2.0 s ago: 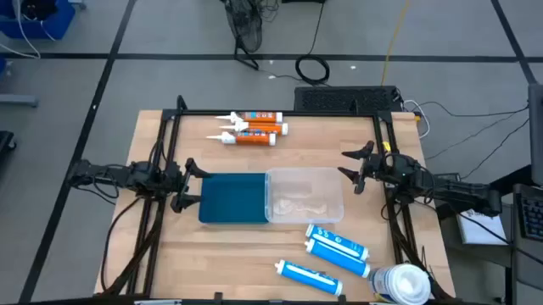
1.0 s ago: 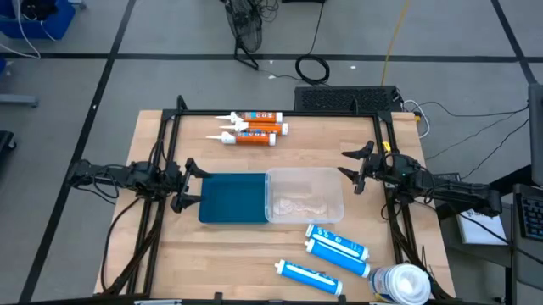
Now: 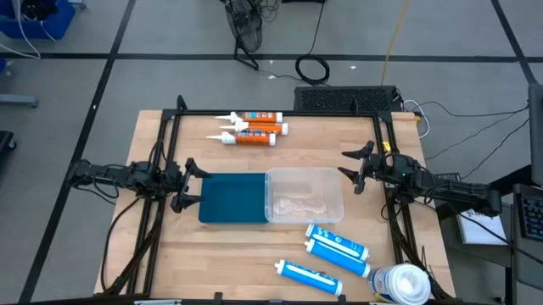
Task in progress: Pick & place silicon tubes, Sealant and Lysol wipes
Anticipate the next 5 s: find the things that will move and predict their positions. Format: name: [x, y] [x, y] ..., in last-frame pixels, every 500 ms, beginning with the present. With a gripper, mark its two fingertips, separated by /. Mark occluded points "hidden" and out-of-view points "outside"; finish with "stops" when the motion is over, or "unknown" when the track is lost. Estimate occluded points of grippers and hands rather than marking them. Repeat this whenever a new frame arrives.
robot's right gripper: [336, 169]/[339, 156] [336, 169]/[339, 156] [336, 169]/[339, 156] [336, 169]/[339, 156] [336, 169]/[339, 156] [336, 168]/[338, 160] [339, 165]/[339, 156] [362, 208]/[350, 195] [335, 280]/[327, 261] [323, 300]/[320, 282] [324, 299]/[324, 282]

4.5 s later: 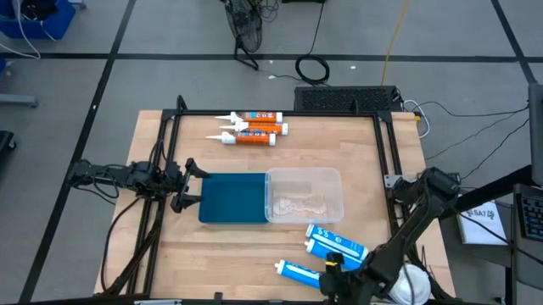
blue silicone tube: [309, 278] [305, 282] [300, 286] [296, 278] [292, 249] [291, 218] [299, 181] [298, 178] [298, 180] [303, 196] [305, 198]
teal tray: [234, 198] [234, 198] [234, 198] [234, 198] [234, 198] [234, 198] [234, 198] [234, 198] [234, 198] [225, 197] [223, 197]
robot's right gripper: [323, 300]/[320, 282] [324, 299]/[324, 282] [323, 290]/[323, 277] [312, 290]/[311, 276] [304, 278]/[302, 263] [308, 217]/[313, 204] [312, 187]/[316, 175] [312, 188]/[315, 176] [311, 190]/[315, 178] [309, 195]/[316, 172] [307, 209]/[310, 185]

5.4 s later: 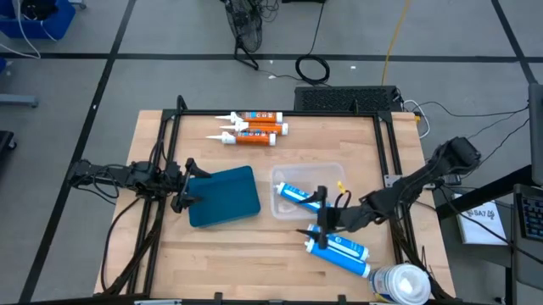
blue silicone tube: [338, 258] [338, 258] [338, 258] [338, 258] [338, 258] [338, 259] [337, 260] [335, 263] [333, 268] stops
robot's right gripper: [294, 228]/[295, 203] [298, 254]/[296, 228] [324, 262]/[326, 238] [341, 254]/[348, 233] [346, 249]/[354, 228] [346, 250]/[351, 230] [342, 250]/[344, 229] [335, 250]/[337, 229] stops

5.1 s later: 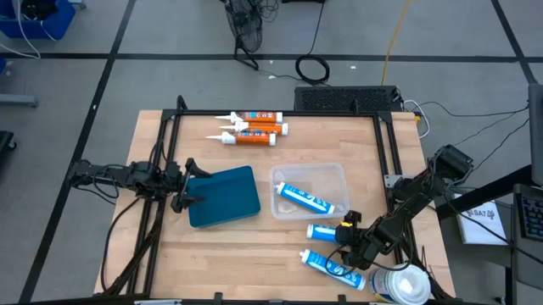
blue silicone tube: [333, 269] [334, 266] [336, 263] stops

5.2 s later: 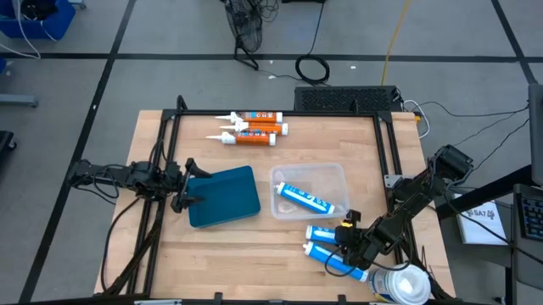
blue silicone tube: [338, 238] [333, 243] [330, 246] [328, 248] [324, 254] [320, 259] [309, 239] [294, 203] [298, 181] [304, 180] [305, 182]
blue silicone tube: [336, 261] [334, 268] [331, 277] [329, 285] stops
robot's right gripper: [333, 243]/[334, 232] [330, 250]/[330, 238] [329, 250]/[328, 237] [325, 256]/[323, 243] [320, 265]/[317, 251] [318, 273]/[313, 258] [305, 251]/[301, 235] [291, 209]/[291, 195] [295, 186]/[298, 173] [301, 185]/[304, 173] [302, 187]/[305, 176]

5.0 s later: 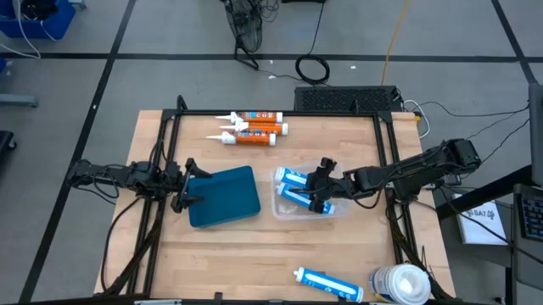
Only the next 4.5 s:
robot's right gripper: [302, 187]/[305, 176] [303, 190]/[306, 178] [302, 191]/[306, 178] [291, 203]/[293, 189] [311, 265]/[299, 252] [324, 303]/[311, 281] [326, 302]/[322, 279] [335, 299]/[335, 279] [325, 282]/[323, 263] [320, 272]/[318, 257]

